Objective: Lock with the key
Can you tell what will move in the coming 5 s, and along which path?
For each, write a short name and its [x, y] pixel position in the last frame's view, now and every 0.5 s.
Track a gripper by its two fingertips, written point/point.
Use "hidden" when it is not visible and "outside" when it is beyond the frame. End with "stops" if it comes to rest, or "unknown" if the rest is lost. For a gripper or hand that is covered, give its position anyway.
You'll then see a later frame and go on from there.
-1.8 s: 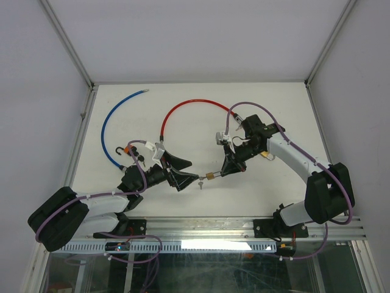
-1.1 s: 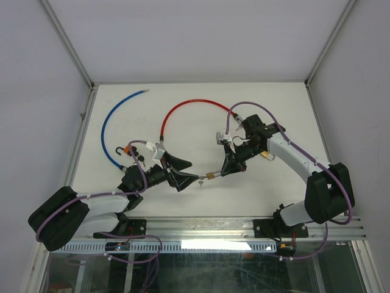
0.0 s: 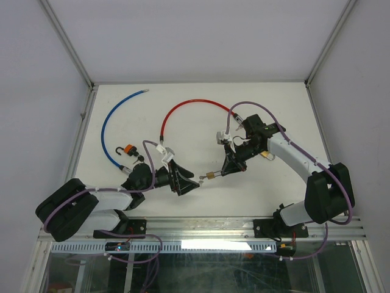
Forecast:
robot's left gripper: [194, 174]/[199, 183] [200, 172]/[203, 179] [203, 175]/[204, 178] [204, 174]/[206, 177] [204, 175]/[205, 177] [205, 173]/[206, 176] [206, 174]/[207, 175] [206, 176]/[206, 176] [200, 178]/[200, 178] [197, 176]/[198, 176] [198, 173]/[198, 174]

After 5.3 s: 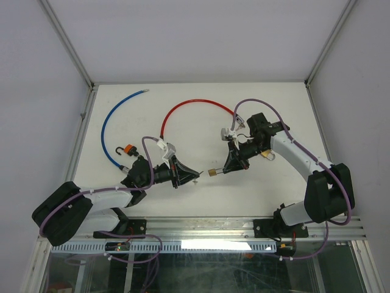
small brass padlock: [215, 172] [216, 170] [224, 157] [233, 147] [240, 149] [246, 149] stops
small silver keys: [196, 179] [197, 179] [203, 172] [212, 164] [226, 153] [233, 151] [234, 147] [232, 145] stops
robot's left gripper: [199, 174]/[199, 174] [199, 174]/[199, 174] [201, 172]/[201, 172] [214, 159]/[215, 160] [229, 149]/[230, 149] [236, 147]/[236, 147] [238, 141]/[239, 140] [234, 138]/[238, 139] [219, 127]/[229, 132] [212, 104]/[223, 112] [210, 94]/[220, 94]
robot's right gripper: [223, 171]/[223, 171] [224, 169]/[224, 169] [230, 157]/[230, 157] [239, 149]/[239, 149] [245, 151]/[245, 151] [251, 151]/[251, 151] [250, 147]/[251, 147] [249, 146]/[254, 146] [254, 135]/[261, 133] [250, 130]/[256, 124] [254, 137]/[259, 130]

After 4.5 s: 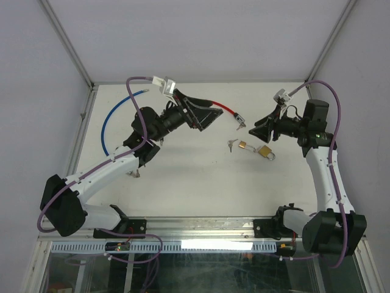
robot's left gripper: [212, 102]/[222, 110] [209, 94]/[219, 93] [195, 106]/[205, 111] [181, 149]/[196, 159] [178, 162]/[191, 170] [179, 165]/[193, 172] [179, 164]/[193, 172] [179, 164]/[193, 172] [178, 164]/[193, 171] stops
robot's right gripper: [250, 131]/[255, 124] [255, 137]/[260, 130] [257, 138]/[262, 130] [259, 139]/[265, 130] [257, 147]/[264, 134] [250, 151]/[256, 139] [246, 136]/[253, 123] [243, 119]/[250, 109] [244, 124]/[253, 116] [244, 114]/[254, 108] [236, 118]/[245, 112]

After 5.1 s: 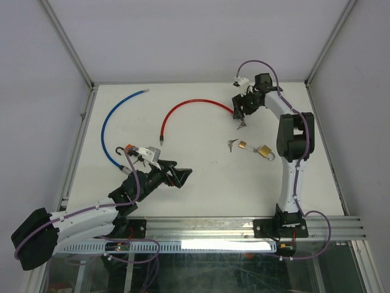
red cable lock: [196, 101] [196, 101] [195, 100] [193, 99] [199, 111] [208, 125] stops
robot's left gripper: [176, 162]/[191, 169] [175, 162]/[191, 168] [175, 162]/[190, 169] [173, 161]/[188, 168] [173, 146]/[189, 156] [174, 146]/[189, 158] [175, 149]/[190, 161] [176, 155]/[190, 166] [176, 156]/[190, 167] [176, 157]/[190, 167] [180, 155]/[194, 169]
robot's right gripper: [235, 118]/[243, 112] [237, 120]/[243, 116] [238, 119]/[241, 117] [238, 108]/[241, 104] [236, 96]/[239, 91] [240, 125]/[240, 125] [249, 141]/[254, 136] [249, 156]/[256, 150] [250, 160]/[256, 156] [252, 159]/[255, 157] [254, 151]/[257, 148]

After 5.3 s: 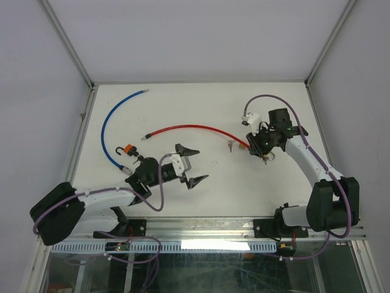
red cable lock: [207, 128] [206, 129] [205, 131] [205, 131] [203, 131] [199, 131] [195, 116] [199, 99] [202, 83] [206, 77] [214, 82]
robot's left gripper: [199, 151]/[208, 174] [226, 134]/[229, 155] [230, 135]/[231, 155] [236, 138]/[236, 149] [238, 145]/[238, 147] [236, 134]/[236, 137] [226, 106]/[226, 108] [221, 72]/[223, 74] [217, 47]/[219, 50] [220, 35]/[222, 38] [228, 36]/[230, 38]
robot's right gripper: [251, 153]/[254, 149] [247, 155]/[250, 151] [246, 155]/[249, 151] [246, 155]/[248, 152] [245, 154]/[248, 150] [247, 151]/[254, 143] [248, 138]/[255, 125] [237, 152]/[240, 134] [229, 146]/[230, 125] [228, 157]/[225, 130] [214, 169]/[205, 147]

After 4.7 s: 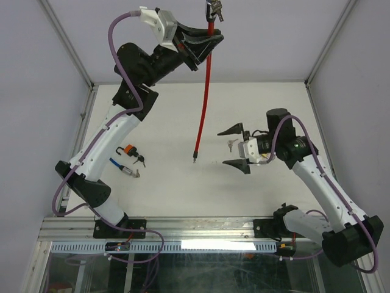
red cable lock: [208, 76] [220, 86] [226, 90] [227, 91] [227, 93] [225, 96] [216, 106] [208, 109] [207, 116] [210, 125] [212, 127]
robot's left gripper: [221, 32]/[223, 35] [238, 45]/[239, 48] [245, 52]/[246, 55] [246, 56]/[247, 58] [246, 59]/[248, 61] [247, 60]/[248, 62] [231, 66]/[232, 68] [210, 78]/[211, 80] [205, 80]/[206, 83] [210, 87]/[211, 90] [208, 88]/[210, 90]
robot's right gripper: [222, 162]/[217, 136] [212, 173]/[201, 154] [210, 171]/[198, 160] [201, 155]/[194, 150] [197, 152]/[195, 151] [194, 154]/[193, 154] [196, 163]/[196, 163] [198, 146]/[198, 143] [216, 131]/[216, 129] [219, 130]/[220, 128] [223, 128]/[223, 126]

